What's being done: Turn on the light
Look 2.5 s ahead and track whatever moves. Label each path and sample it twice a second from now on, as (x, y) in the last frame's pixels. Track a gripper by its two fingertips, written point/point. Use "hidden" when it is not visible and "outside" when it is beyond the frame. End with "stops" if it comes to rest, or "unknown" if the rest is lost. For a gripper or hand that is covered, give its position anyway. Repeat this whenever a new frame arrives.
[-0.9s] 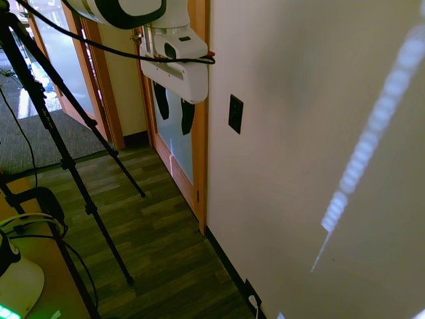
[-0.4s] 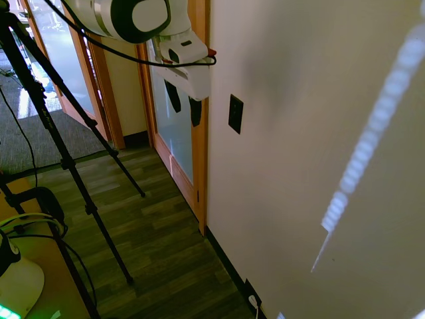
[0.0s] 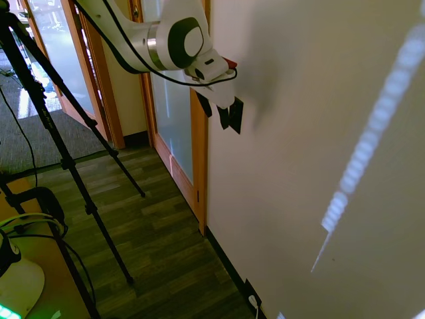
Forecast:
robot gripper: (210, 117)/(224, 129) (220, 114)/(234, 127) (224, 114)/(237, 124) (228, 113)/(238, 121) (231, 112)/(238, 119) (234, 112)/(238, 116)

